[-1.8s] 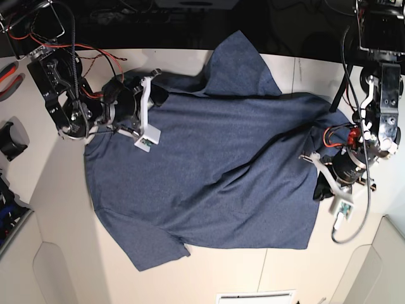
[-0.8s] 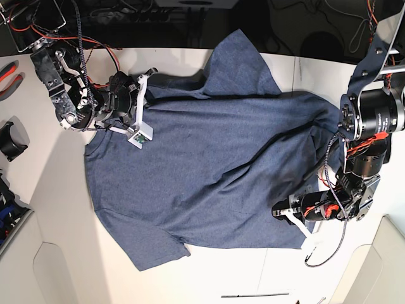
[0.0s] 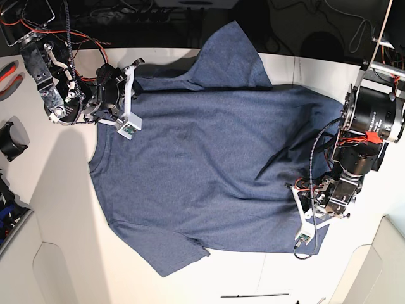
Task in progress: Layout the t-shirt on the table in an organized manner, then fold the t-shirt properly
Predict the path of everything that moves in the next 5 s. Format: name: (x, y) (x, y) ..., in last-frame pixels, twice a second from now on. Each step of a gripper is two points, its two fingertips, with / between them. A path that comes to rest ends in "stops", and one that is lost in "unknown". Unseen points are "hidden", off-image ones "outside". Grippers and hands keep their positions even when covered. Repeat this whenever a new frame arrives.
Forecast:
blue t-shirt: (215, 157) (216, 156) (218, 155) (218, 155) (218, 155) (211, 155) (204, 155) (199, 154) (193, 153) (190, 152) (190, 152)
robot's left gripper: (307, 205)/(307, 205) (309, 254)/(309, 253) (307, 243)/(307, 243) (328, 202)/(328, 203) (334, 153)/(334, 153) (333, 139)/(333, 139) (330, 121)/(330, 121) (303, 177)/(303, 177) (335, 165)/(335, 165) (337, 134)/(337, 134) (324, 187)/(323, 187)
robot's right gripper: (129, 88)/(129, 88) (129, 89)/(129, 89) (137, 146)/(137, 146) (201, 217)/(201, 217) (233, 241)/(233, 241) (204, 208)/(204, 208) (140, 208)/(140, 208) (142, 209)/(142, 209) (146, 209)/(146, 209) stops

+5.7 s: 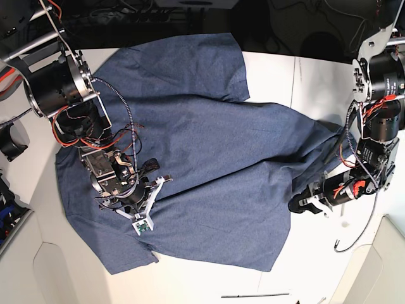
robot's left gripper: (295, 206)/(294, 206) (290, 204)/(290, 204) (293, 181)/(292, 181) (322, 183)/(322, 183) (319, 159)/(319, 159) (306, 151)/(306, 151) (322, 198)/(322, 198) (302, 213)/(301, 213) (289, 202)/(288, 202) (302, 196)/(302, 196) (327, 203)/(327, 203)

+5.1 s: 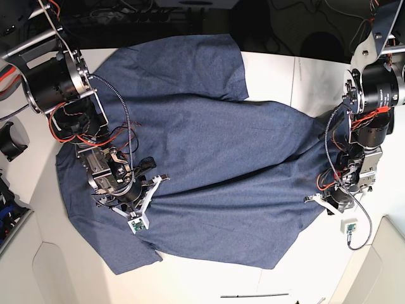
blue t-shirt: (194, 153) (193, 150) (192, 146) (191, 140) (191, 136) (192, 132) (191, 128) (189, 123) stops
robot's left gripper: (328, 212)/(328, 212) (316, 228)/(315, 228) (312, 225)/(311, 225) (304, 222)/(304, 222) (282, 219)/(281, 219) (269, 192)/(269, 191) (247, 156)/(247, 156) (242, 153)/(242, 153) (257, 188)/(257, 188) (263, 177)/(262, 177) (251, 184)/(250, 184)
robot's right gripper: (142, 199)/(141, 200) (137, 171)/(136, 171) (144, 138)/(144, 138) (131, 116)/(131, 116) (137, 97)/(137, 97) (143, 92)/(143, 92) (140, 107)/(139, 107) (138, 114)/(138, 114) stops

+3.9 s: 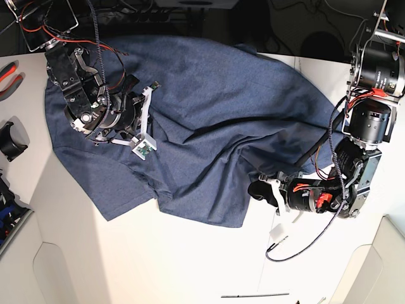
robot's left gripper: (254, 187)/(253, 187) (263, 175)/(262, 175) (255, 183)/(255, 183) (251, 178)/(251, 178) (264, 184)/(264, 184) (301, 191)/(301, 191) (304, 196)/(303, 196) stops

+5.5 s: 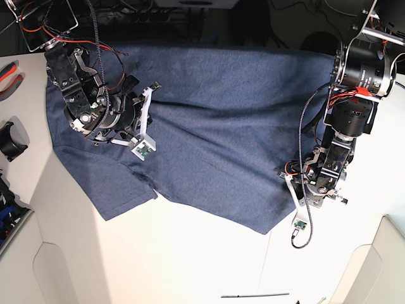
robot's left gripper: (302, 196)/(302, 196) (302, 196)/(302, 196) (302, 195)/(302, 195) (302, 194)/(301, 194) (299, 195)/(298, 194) (298, 195)/(298, 195) (251, 185)/(251, 185) (307, 200)/(307, 200) (303, 215)/(302, 215) (324, 233)/(317, 235) (307, 215)/(300, 217)
robot's right gripper: (139, 114)/(139, 114) (140, 114)/(140, 114) (139, 126)/(139, 126) (143, 165)/(143, 166) (211, 206)/(211, 206) (199, 185)/(199, 185) (198, 174)/(197, 174) stops

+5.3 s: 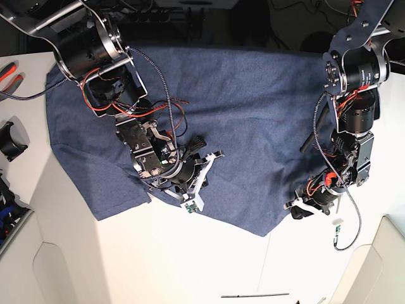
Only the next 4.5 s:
robot's left gripper: (301, 214)/(294, 216) (293, 214)/(286, 216) (293, 214)/(286, 216) (293, 214)/(286, 216) (293, 214)/(286, 216) (292, 214)/(285, 216) (289, 213)/(283, 214) (284, 211)/(276, 210) (255, 206)/(254, 205) (249, 191)/(243, 188)

